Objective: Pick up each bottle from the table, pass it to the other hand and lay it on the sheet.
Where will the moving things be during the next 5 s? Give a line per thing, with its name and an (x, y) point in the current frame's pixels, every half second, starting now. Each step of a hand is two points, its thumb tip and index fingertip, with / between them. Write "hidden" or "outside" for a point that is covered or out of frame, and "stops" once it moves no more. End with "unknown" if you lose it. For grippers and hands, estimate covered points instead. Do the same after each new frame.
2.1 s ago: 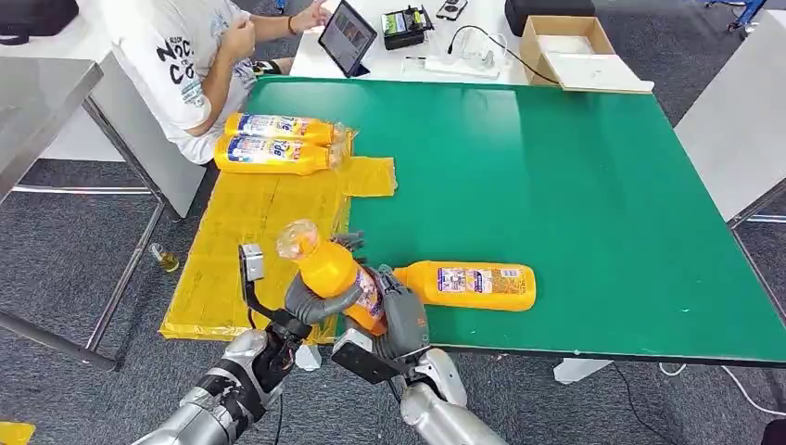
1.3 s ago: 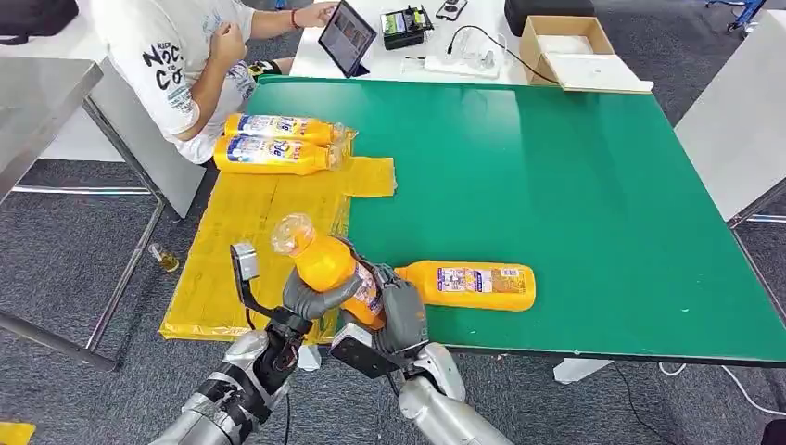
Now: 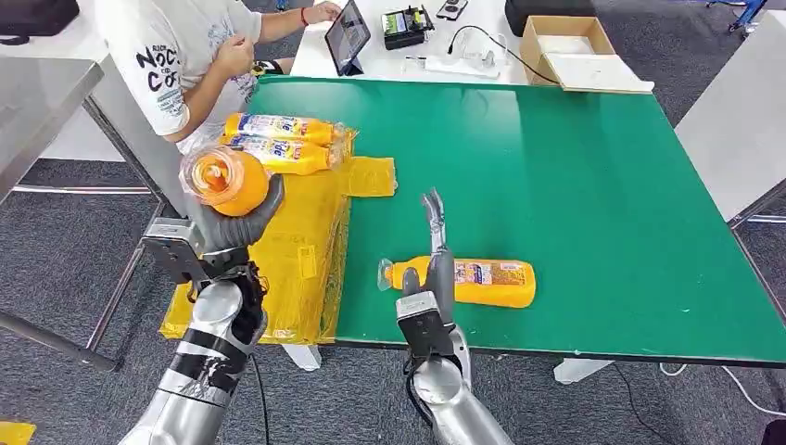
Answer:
orange detergent bottle: (230, 182) (262, 195) (259, 221) (257, 247) (260, 249) (264, 252) (264, 254) (267, 253) (270, 200) (270, 186) (271, 186)
left robot hand: (278, 177)/(204, 166) (277, 213)/(271, 160) (282, 240)/(283, 195) (296, 267)/(299, 227) (311, 270)/(309, 222) (325, 273)/(319, 218) (284, 203)/(246, 161) (220, 192)/(160, 200) (231, 226)/(152, 197) (252, 231)/(176, 188) (273, 232)/(205, 182)
right robot hand: (410, 269)/(429, 195) (440, 259)/(468, 181) (449, 264)/(484, 174) (453, 270)/(488, 173) (445, 268)/(471, 176) (436, 267)/(454, 178) (427, 267)/(442, 184) (402, 263)/(437, 204) (453, 293)/(480, 230) (462, 295)/(478, 229) (471, 299)/(466, 237)
human hand on the left: (241, 36)/(250, 43) (228, 1)/(254, 2) outside outside outside outside (211, 44)/(226, 54) (209, 213)/(200, 235) (223, 171)/(229, 186) (220, 147)/(219, 166) (239, 64)/(245, 76)

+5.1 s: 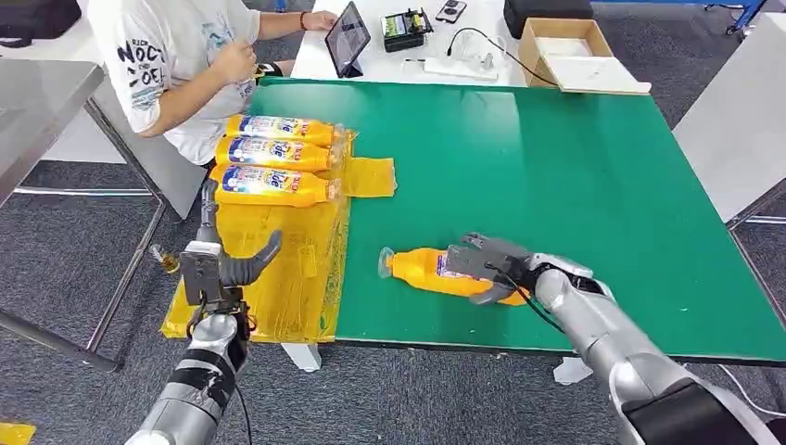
orange detergent bottle: (459, 275) (461, 274) (454, 262) (449, 232) (505, 188) (452, 211) (350, 264) (344, 264) (344, 264) (345, 264) (338, 255)
left robot hand: (278, 232)/(211, 181) (286, 234)/(224, 182) (290, 235)/(227, 185) (300, 244)/(243, 191) (335, 255)/(296, 188) (366, 277)/(345, 193) (368, 288)/(365, 200) (365, 285)/(361, 203) (366, 282)/(361, 213) (368, 279)/(360, 223) (364, 266)/(343, 224)
right robot hand: (473, 300)/(464, 240) (483, 306)/(470, 246) (474, 296)/(470, 244) (450, 272)/(479, 223) (476, 237)/(547, 190) (435, 262)/(490, 207) (359, 317)/(387, 254) (351, 316)/(377, 252) (351, 315)/(380, 251) (350, 315)/(383, 249) (352, 309)/(388, 246)

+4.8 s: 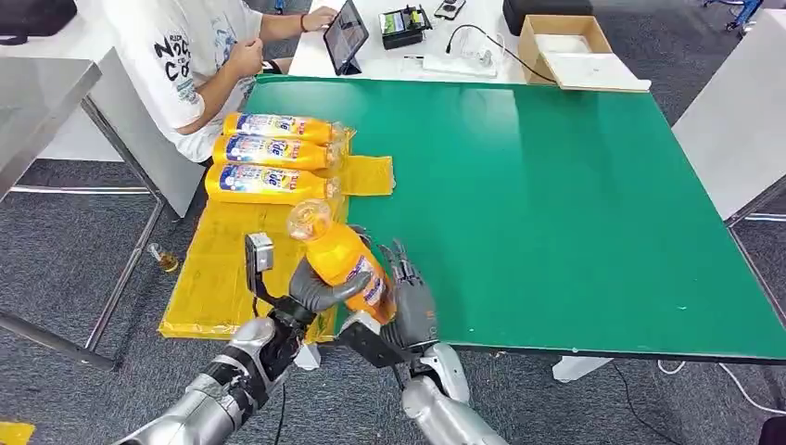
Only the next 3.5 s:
orange detergent bottle: (345, 264) (328, 241) (258, 197) (252, 224) (252, 240) (257, 250) stops
left robot hand: (368, 277)/(360, 229) (357, 251)/(318, 216) (290, 197)/(230, 171) (278, 240)/(282, 197) (280, 261)/(285, 220) (287, 281)/(294, 222) (303, 271)/(301, 215) (246, 208)/(193, 176)
right robot hand: (350, 315)/(384, 248) (356, 301)/(393, 242) (410, 270)/(438, 208) (479, 264)/(518, 179) (482, 266)/(518, 179) (470, 267)/(502, 181) (452, 262)/(478, 182) (434, 268)/(468, 191)
human hand on the left: (258, 39)/(262, 49) (259, 41)/(263, 50) (259, 39)/(263, 49) (257, 41)/(260, 50) (259, 40)/(262, 50) (262, 42)/(266, 51) (263, 42)/(267, 52) (334, 46)/(341, 51)

